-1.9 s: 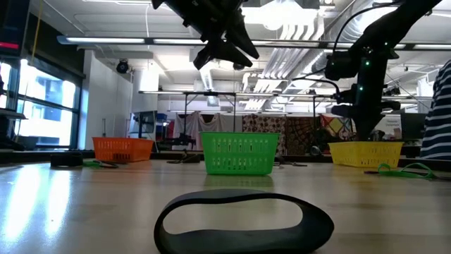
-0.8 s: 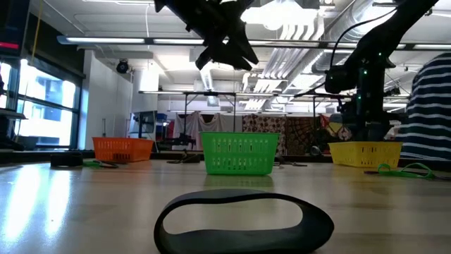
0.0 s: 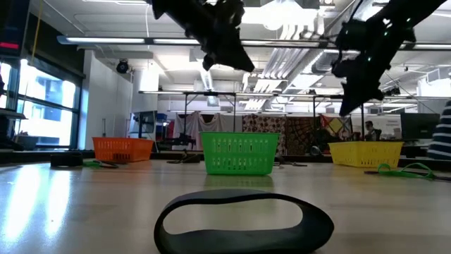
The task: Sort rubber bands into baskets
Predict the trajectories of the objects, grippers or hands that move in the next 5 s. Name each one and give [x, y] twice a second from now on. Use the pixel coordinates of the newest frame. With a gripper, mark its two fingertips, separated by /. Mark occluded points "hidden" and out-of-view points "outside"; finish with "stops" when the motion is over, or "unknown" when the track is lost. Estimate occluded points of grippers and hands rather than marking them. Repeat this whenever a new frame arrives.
robot's left gripper: [252, 72]/[252, 72] [243, 66]/[243, 66] [212, 70]/[212, 70] [209, 70]/[209, 70] [209, 70]/[209, 70] [209, 70]/[209, 70] [208, 70]/[208, 70] [208, 71]/[208, 71] [207, 72]/[207, 72] [205, 76]/[205, 76] [205, 76]/[205, 76]
robot's right gripper: [341, 116]/[341, 116] [342, 85]/[342, 85] [386, 74]/[390, 83] outside outside outside outside outside outside outside outside

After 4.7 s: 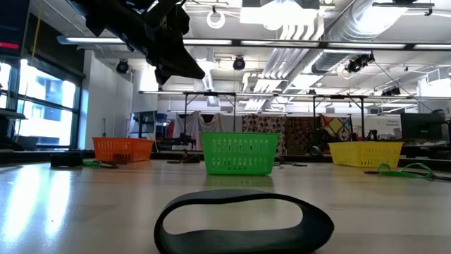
green rubber band: hidden hidden [344, 102] [246, 96] [234, 126] hidden hidden hidden hidden hidden hidden
robot's left gripper: [205, 76]/[205, 76] [204, 70]/[204, 70] [178, 48]/[178, 48] [169, 40]/[169, 40] [169, 40]/[169, 40] [168, 43]/[168, 43] [168, 43]/[168, 43] [168, 44]/[168, 44] [169, 43]/[169, 43] [166, 42]/[166, 42] [143, 34]/[143, 34]
robot's right gripper: outside outside [331, 101]/[331, 101] [241, 92]/[241, 92] [232, 127]/[232, 127] [242, 148]/[242, 148] [241, 151]/[241, 151] [227, 129]/[225, 129] [234, 124]/[233, 124] [224, 120]/[224, 120] [260, 98]/[260, 98]

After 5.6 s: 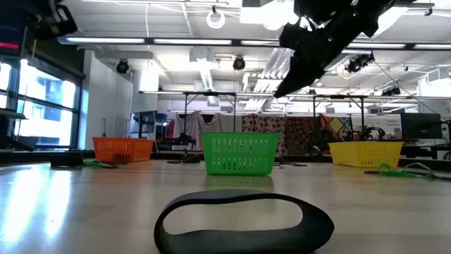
wide black rubber band: hidden hidden hidden hidden hidden hidden hidden [147, 85] [141, 108] [134, 132] hidden
robot's left gripper: [46, 14]/[46, 14] outside outside outside outside outside [78, 43]/[78, 43] [159, 87]/[159, 87] [138, 108]/[138, 108] [132, 132]/[132, 132] [134, 147]/[134, 147]

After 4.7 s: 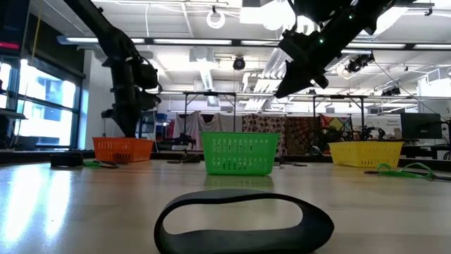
robot's left gripper: [132, 140]/[132, 140] [136, 150]/[136, 150] [135, 143]/[138, 143] [142, 119]/[147, 119] [174, 95]/[176, 95] [185, 89]/[186, 89] [148, 101]/[148, 101] [138, 110]/[139, 110] [126, 135]/[128, 136] [100, 157]/[101, 160] [100, 164]/[100, 166]

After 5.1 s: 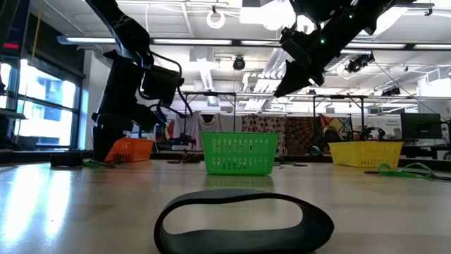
green rubber band: [93, 164] [103, 161] [112, 162] stops
thin black rubber band: [103, 164] [112, 157] [128, 158] [134, 163] [134, 163] [149, 151] [174, 129] [199, 107] [212, 96] [215, 93] [215, 95]
robot's left gripper: [100, 164]/[100, 166] [116, 151]/[116, 151] [124, 143]/[124, 143] [139, 146]/[141, 146] [135, 162]/[136, 163] [139, 157]/[139, 157] [168, 121]/[168, 121] [207, 89]/[207, 89] [220, 74]/[220, 74] stops
robot's right gripper: [276, 97]/[276, 97] [276, 97]/[276, 97] [276, 97]/[276, 97] [276, 98]/[276, 98] [275, 97]/[275, 97] [275, 97]/[275, 97] [272, 94]/[272, 94] [256, 74]/[258, 78] [228, 75]/[238, 89] [212, 72]/[220, 87] [209, 78]/[220, 92]

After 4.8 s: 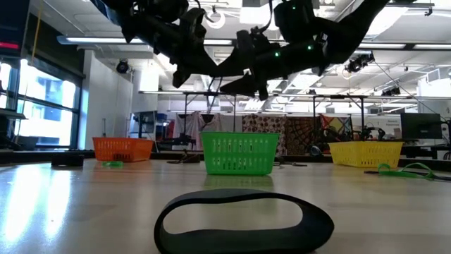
thin black rubber band: [214, 93] [217, 97] [220, 98] [221, 99] [232, 100] [254, 87] [308, 95] [357, 123] [366, 141] [369, 149] hidden
robot's left gripper: [220, 74]/[220, 74] [223, 71]/[223, 71] [225, 68]/[225, 68] [224, 70]/[225, 68] [223, 71]/[226, 65] stops
robot's right gripper: [209, 76]/[219, 90] [208, 76]/[217, 91] [211, 78]/[215, 85] [213, 82]/[213, 82] [219, 89]/[219, 89] [246, 86]/[246, 86] [310, 93]/[310, 93] [355, 120]/[355, 120] [362, 133]/[362, 133] [367, 155]/[367, 155] [367, 156]/[369, 156]

